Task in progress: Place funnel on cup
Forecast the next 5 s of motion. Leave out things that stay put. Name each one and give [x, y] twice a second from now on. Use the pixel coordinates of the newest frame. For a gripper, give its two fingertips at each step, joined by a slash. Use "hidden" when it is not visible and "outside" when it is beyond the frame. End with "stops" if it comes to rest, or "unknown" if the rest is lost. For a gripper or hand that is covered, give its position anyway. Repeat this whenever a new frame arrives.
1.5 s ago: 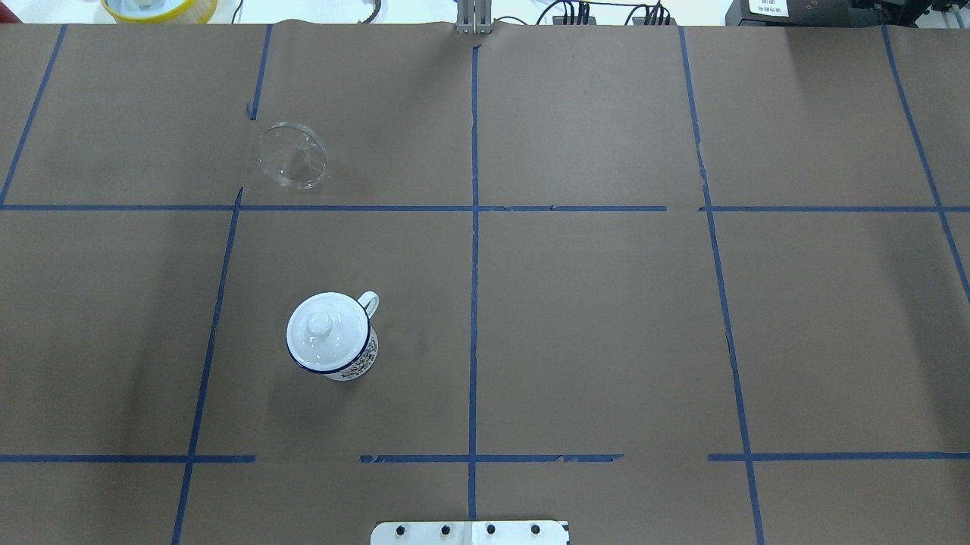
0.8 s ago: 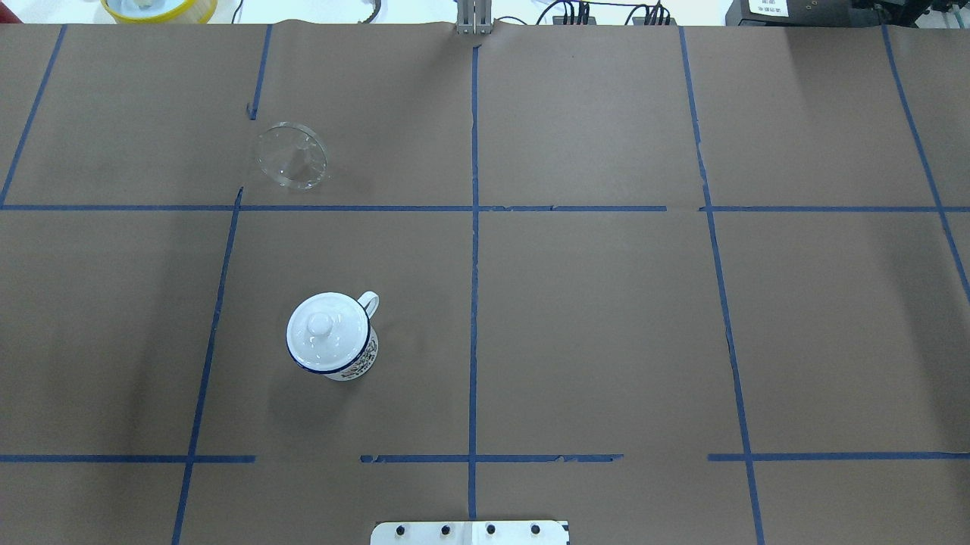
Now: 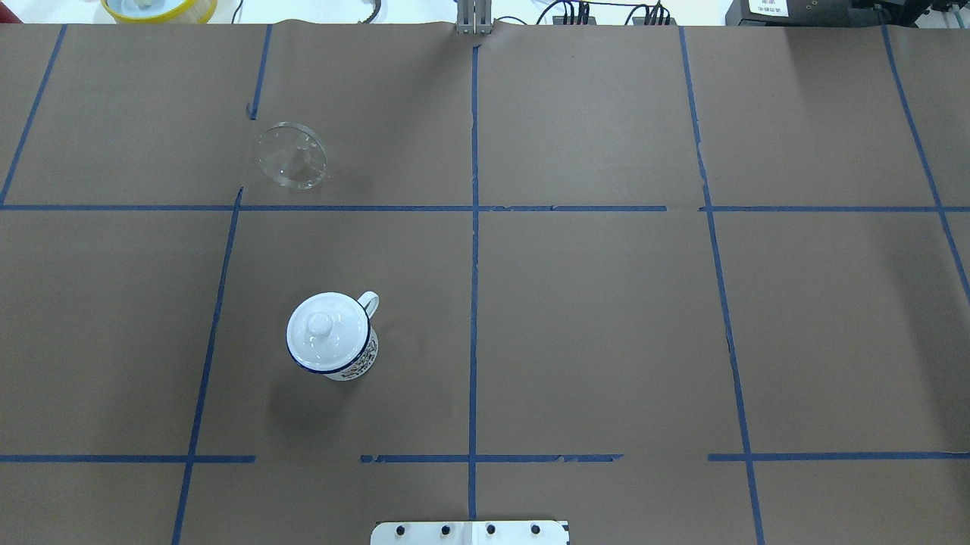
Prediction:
robot's left gripper: outside outside/[2, 145] [92, 203]/[166, 198] [183, 215]/[253, 211] [226, 242]/[294, 242] [255, 293]/[322, 293] [272, 328]/[339, 326] [290, 337]/[344, 334] [301, 334]/[346, 331] [301, 325]/[341, 322] [303, 322]/[336, 320]

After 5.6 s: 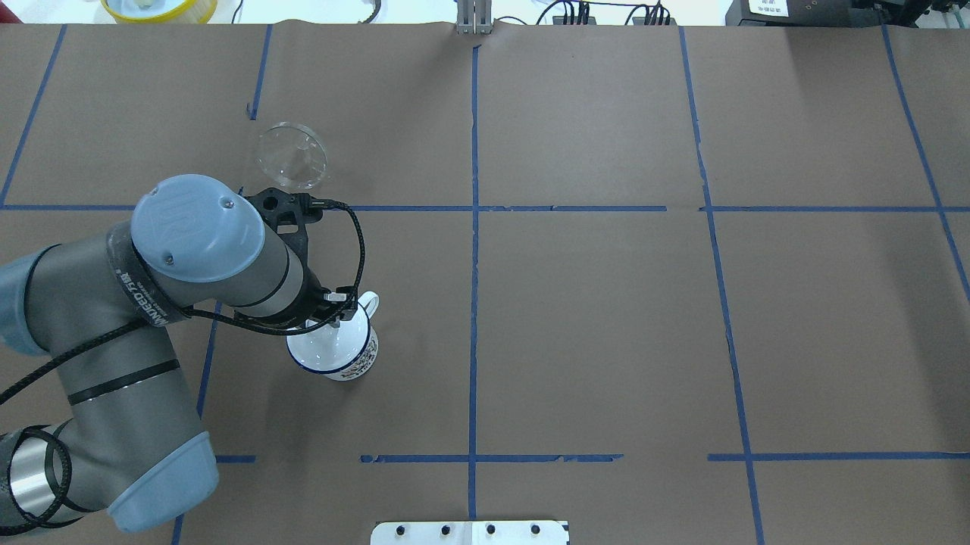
white lid with knob: [327, 332] [321, 325] [300, 300] [255, 278] [247, 282] [253, 283] [260, 287] stops
robot's left gripper: [305, 323]/[337, 321] [303, 313]/[329, 311] [263, 269]/[291, 266] [225, 266]/[252, 265] [228, 272]/[253, 271] [232, 275]/[255, 275] [234, 277]/[257, 277] [220, 271]/[276, 272] [232, 231]/[289, 211] [275, 176]/[310, 133] [280, 138]/[304, 92]

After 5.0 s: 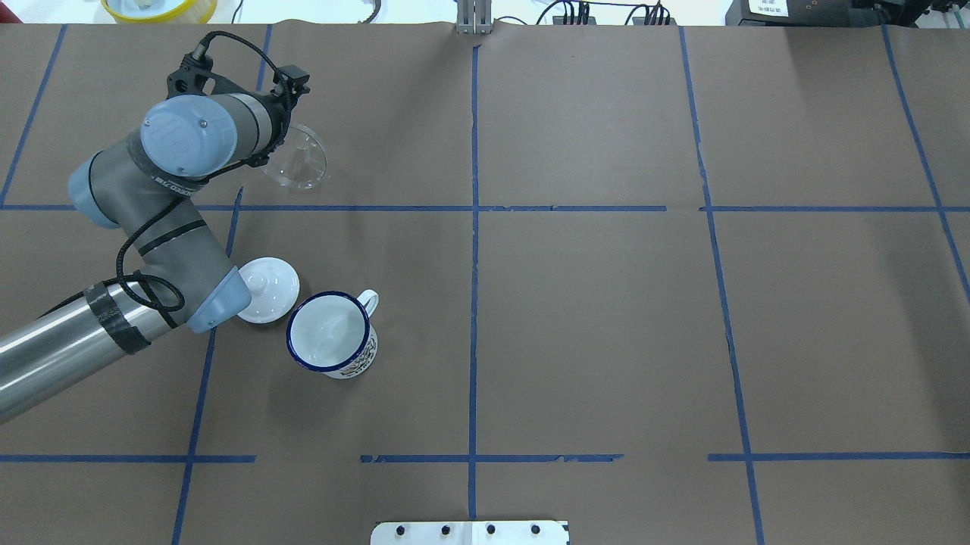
clear glass funnel: [293, 156] [290, 155] [294, 147] [294, 129] [265, 137] [223, 159] [254, 279] [279, 311] [307, 319] [326, 326] [326, 329]
robot's left gripper: [280, 138]/[304, 92] [279, 131]/[300, 90] [298, 117]/[303, 107] [305, 93]/[307, 90] [281, 88]/[284, 85] [249, 138]/[254, 136] [302, 265]/[306, 263] [322, 290]/[327, 289] [343, 302]/[348, 301] [333, 304]/[378, 292] [328, 293]/[392, 277]

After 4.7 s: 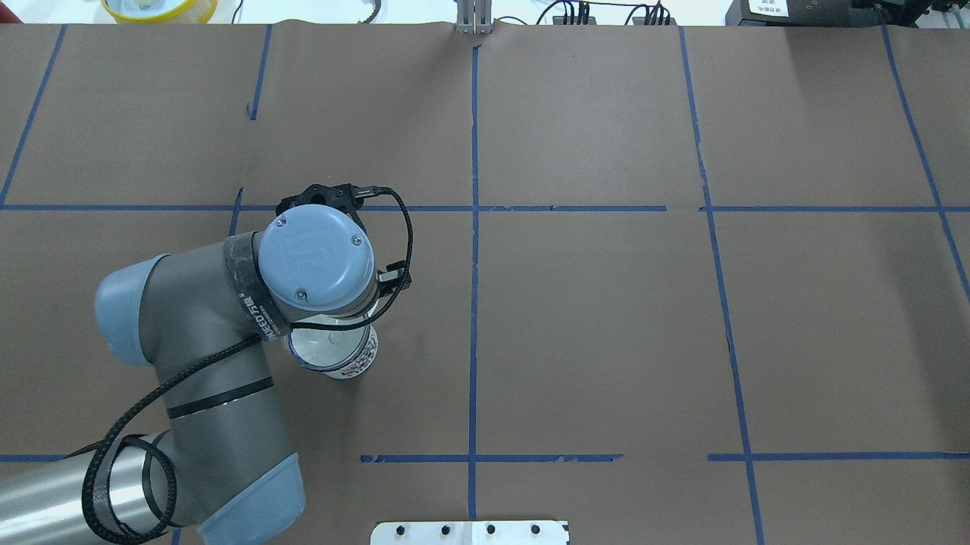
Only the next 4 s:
robot's left gripper: [325, 301]/[384, 285] [333, 283]/[399, 269] [235, 194]/[307, 187] [3, 123]/[77, 136] outside outside outside stops

